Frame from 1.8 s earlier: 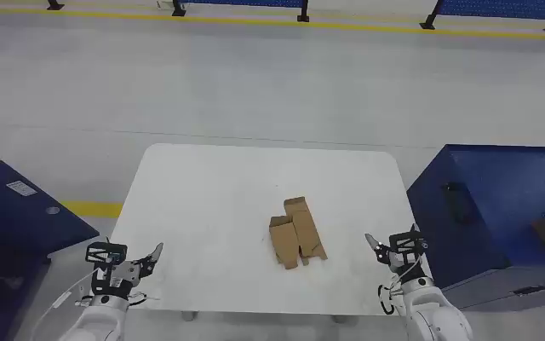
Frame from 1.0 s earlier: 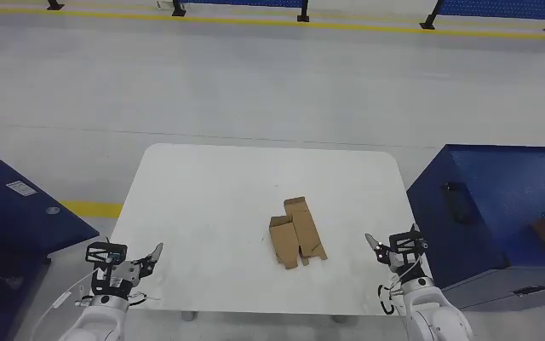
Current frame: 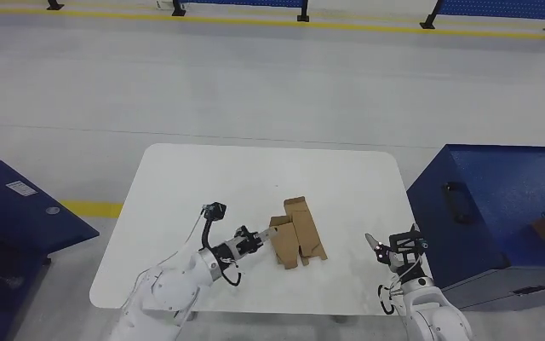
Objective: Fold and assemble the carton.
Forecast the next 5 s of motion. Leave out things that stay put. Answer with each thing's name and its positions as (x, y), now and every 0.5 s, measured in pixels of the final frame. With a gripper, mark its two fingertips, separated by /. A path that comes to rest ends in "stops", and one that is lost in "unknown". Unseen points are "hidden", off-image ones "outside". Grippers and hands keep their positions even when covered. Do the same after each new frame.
brown cardboard carton: (297, 234) (297, 234) (298, 234) (298, 234) (299, 234) (303, 234) (313, 231) (315, 248) (315, 250) (314, 251) (318, 242)
robot's left gripper: (251, 230)/(276, 227) (271, 236)/(295, 228) (278, 238)/(298, 230) (276, 233)/(294, 226) (270, 237)/(286, 230) (281, 236)/(284, 235) (290, 231)/(290, 231) (288, 250)/(288, 250) (288, 253)/(288, 253) (279, 249)/(281, 245) (241, 246)/(249, 232)
robot's right gripper: (363, 235)/(413, 225) (363, 235)/(413, 225) (363, 235)/(413, 225) (363, 235)/(413, 225) (363, 235)/(413, 225) (363, 235)/(413, 225) (366, 228)/(404, 222) (346, 254)/(345, 257) (336, 250)/(331, 256) (330, 253)/(330, 253) (333, 244)/(333, 245)

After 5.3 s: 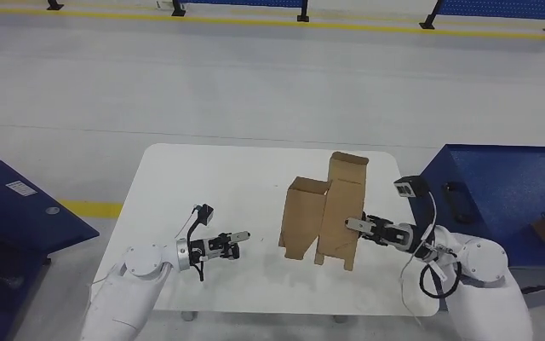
brown cardboard carton: (325, 212) (299, 230) (311, 211) (301, 181) (294, 184) (305, 183) (316, 174) (383, 146) (366, 186) (350, 196) (373, 182)
robot's right gripper: (345, 220)/(344, 220) (325, 236)/(324, 236) (346, 213)/(345, 215) (300, 203)/(300, 204) (309, 206)/(308, 207) (311, 208)/(310, 208) (295, 216)/(295, 215) (417, 161)/(418, 159) (381, 199)/(382, 200) (340, 220)/(341, 220) (392, 167)/(393, 166)

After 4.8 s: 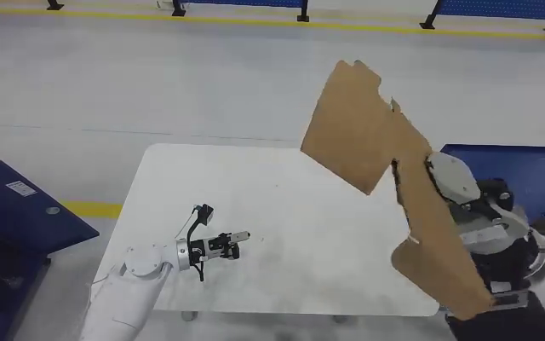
brown cardboard carton: (395, 176) (339, 189) (284, 202) (291, 194) (305, 186) (319, 171) (315, 188) (307, 207) (297, 227) (288, 244) (285, 247)
robot's left gripper: (241, 246)/(249, 232) (241, 246)/(249, 232) (241, 246)/(249, 232) (241, 246)/(249, 232) (241, 246)/(249, 232) (241, 246)/(249, 232) (241, 246)/(249, 232) (239, 240)/(241, 220) (245, 234)/(240, 212) (267, 247)/(267, 231) (267, 242)/(267, 242)
robot's right gripper: (415, 168)/(417, 167) (323, 197)/(323, 196) (303, 220)/(303, 219) (341, 186)/(340, 186) (309, 215)/(310, 216) (349, 184)/(349, 185) (343, 199)/(343, 199) (338, 199)/(337, 200) (325, 225)/(325, 226) (305, 245)/(305, 245) (306, 240)/(307, 244)

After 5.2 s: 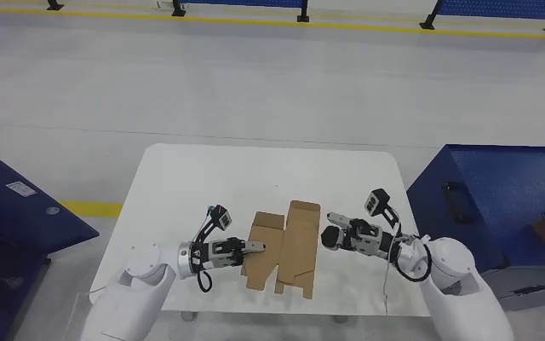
brown cardboard carton: (284, 249) (289, 264) (298, 249) (307, 234) (303, 231) (290, 235) (281, 236) (279, 239) (278, 244) (277, 248) (276, 243)
robot's left gripper: (267, 245)/(266, 245) (271, 261)/(271, 261) (269, 262)/(269, 261) (246, 245)/(237, 236) (230, 225)/(233, 235) (236, 223)/(269, 269) (248, 231)/(275, 278) (255, 254)/(270, 318) (268, 261)/(280, 328) (269, 261)/(283, 326) (260, 255)/(274, 318)
robot's right gripper: (330, 212)/(322, 233) (327, 207)/(317, 239) (312, 223)/(312, 225) (334, 197)/(334, 197) (328, 200)/(328, 200) (312, 207)/(312, 207) (299, 210)/(299, 210) (289, 206)/(289, 206) (277, 219)/(277, 219) (274, 227)/(274, 227) (286, 209)/(286, 209)

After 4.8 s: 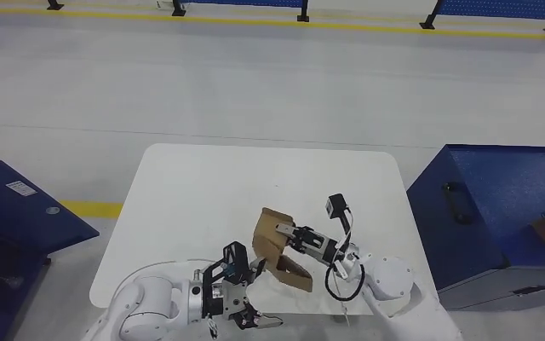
brown cardboard carton: (278, 249) (273, 234) (272, 230) (269, 223) (267, 220) (266, 219) (268, 223) (269, 225) (270, 226) (271, 224) (253, 227)
robot's left gripper: (268, 262)/(281, 326) (232, 233)/(251, 290) (226, 227)/(247, 283) (216, 220)/(257, 272) (212, 206)/(259, 249) (213, 203)/(261, 244) (208, 200)/(259, 240) (234, 207)/(261, 230) (236, 210)/(268, 239) (231, 209)/(271, 244) (215, 207)/(257, 242)
robot's right gripper: (276, 224)/(276, 224) (294, 202)/(294, 203) (295, 202)/(295, 202) (291, 202)/(290, 202) (287, 204)/(287, 205) (286, 205)/(286, 205) (284, 208)/(284, 208) (285, 207)/(285, 208) (282, 208)/(281, 208) (281, 207)/(280, 208) (275, 211)/(274, 212)

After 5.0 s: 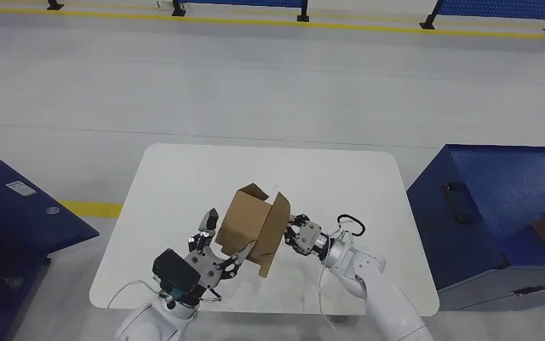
brown cardboard carton: (253, 227) (277, 206) (293, 198) (310, 189) (327, 181) (310, 203) (297, 221) (305, 219) (310, 218) (303, 223) (298, 228)
robot's left gripper: (215, 207)/(257, 242) (221, 223)/(264, 289) (213, 216)/(265, 275) (210, 215)/(267, 272) (185, 213)/(259, 259) (192, 224)/(270, 263) (217, 222)/(274, 262) (222, 226)/(274, 250) (227, 224)/(278, 247) (230, 221)/(281, 245) (233, 215)/(285, 245)
robot's right gripper: (275, 211)/(274, 212) (283, 204)/(282, 204) (300, 191)/(299, 191) (297, 192)/(296, 193) (302, 187)/(302, 187) (302, 190)/(302, 191) (309, 184)/(309, 185) (305, 186)/(304, 187) (305, 187)/(305, 187) (300, 190)/(300, 190) (294, 197)/(293, 197)

